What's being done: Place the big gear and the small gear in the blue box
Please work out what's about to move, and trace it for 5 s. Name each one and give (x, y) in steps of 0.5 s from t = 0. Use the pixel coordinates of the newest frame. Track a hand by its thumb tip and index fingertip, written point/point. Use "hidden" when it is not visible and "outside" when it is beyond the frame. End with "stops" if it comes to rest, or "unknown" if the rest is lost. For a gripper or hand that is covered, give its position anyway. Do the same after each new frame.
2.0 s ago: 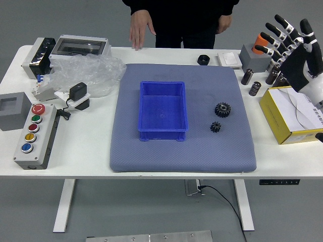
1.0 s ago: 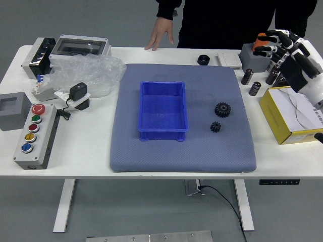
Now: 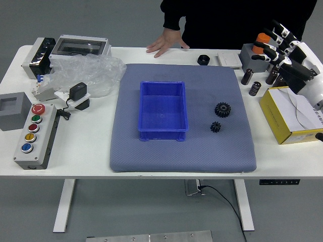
five-fingered robot hand: (264, 49)/(273, 21) (261, 49)/(276, 27) (255, 68)/(273, 37) (245, 95)/(259, 58) (235, 110)/(241, 77) (226, 115)/(226, 90) (220, 118)/(222, 98) (220, 117)/(222, 102) (220, 116)/(222, 102) (220, 112)/(222, 101) (221, 111)/(224, 100)

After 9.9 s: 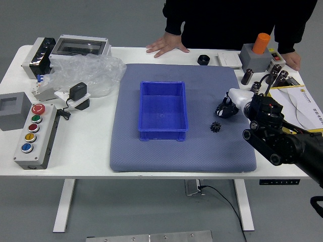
big black gear: (224, 110) (224, 105) (223, 92) (200, 80) (173, 88) (159, 101) (155, 113) (154, 116) stops
five-fingered robot hand: (217, 114)/(223, 104) (219, 109)/(224, 99) (218, 97)/(222, 86) (197, 86)/(200, 73) (169, 94)/(171, 79) (157, 104)/(159, 88) (159, 101)/(164, 80) (187, 107)/(193, 87) (206, 123)/(212, 104) (207, 132)/(211, 115) (204, 134)/(207, 121)

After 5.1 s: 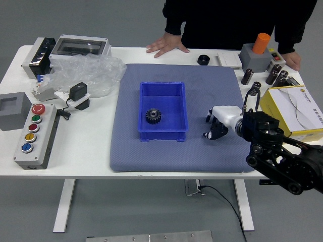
small black gear: (216, 127) (216, 127) (216, 128) (216, 129) (217, 127) (215, 116) (208, 97) (179, 88) (160, 95) (159, 124) (159, 125)
five-fingered robot hand: (203, 135)/(206, 122) (211, 134)/(210, 122) (215, 135)/(213, 123) (215, 136)/(213, 124) (216, 133)/(214, 121) (215, 122)/(212, 110) (208, 103)/(206, 90) (179, 95)/(176, 82) (160, 99)/(157, 84) (160, 95)/(165, 63) (206, 61)/(222, 39)
human hand on the left: (189, 52)/(155, 57) (189, 52)/(155, 57) (189, 52)/(155, 57) (189, 52)/(155, 57) (189, 52)/(155, 57) (189, 52)/(155, 57) (189, 52)/(155, 57) (182, 48)/(157, 55) (174, 41)/(159, 52) (169, 34)/(157, 50) (167, 34)/(156, 48)
human hand on the right: (288, 64)/(298, 70) (288, 64)/(298, 70) (288, 64)/(298, 70) (288, 64)/(298, 70) (288, 64)/(298, 70) (287, 63)/(298, 70) (287, 63)/(298, 70) (277, 52)/(294, 61) (271, 46)/(286, 54) stops

